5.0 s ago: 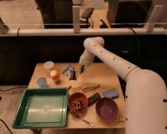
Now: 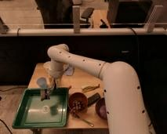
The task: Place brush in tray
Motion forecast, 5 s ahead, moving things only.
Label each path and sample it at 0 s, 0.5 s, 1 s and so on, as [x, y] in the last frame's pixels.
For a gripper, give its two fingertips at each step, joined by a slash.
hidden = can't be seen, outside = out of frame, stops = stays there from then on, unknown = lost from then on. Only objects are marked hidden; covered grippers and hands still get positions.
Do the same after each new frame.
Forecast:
black dish brush: [48, 93] [47, 93] [46, 94] [46, 95] [44, 97] [43, 99] [42, 103] [41, 105] [40, 105] [44, 109] [54, 112]
robot's right gripper: [52, 86]/[51, 86] [51, 87]/[50, 86] [50, 87]/[49, 86] [50, 88]/[49, 87] [48, 90]/[47, 89] [47, 92]/[46, 91] [46, 94]/[45, 94] [44, 97]/[43, 97] [47, 98]/[38, 98] [53, 98]/[33, 97] [54, 99]/[33, 97]

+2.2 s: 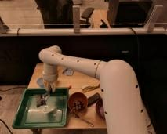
black dish brush: [44, 98] [43, 101] [42, 104] [41, 105] [41, 106] [45, 110] [54, 112] [56, 111] stops
robot's right gripper: [48, 90]/[47, 90] [47, 93]/[46, 92] [46, 96]/[44, 95] [44, 97]/[42, 97] [50, 99]/[36, 98] [54, 98]/[33, 97] stops

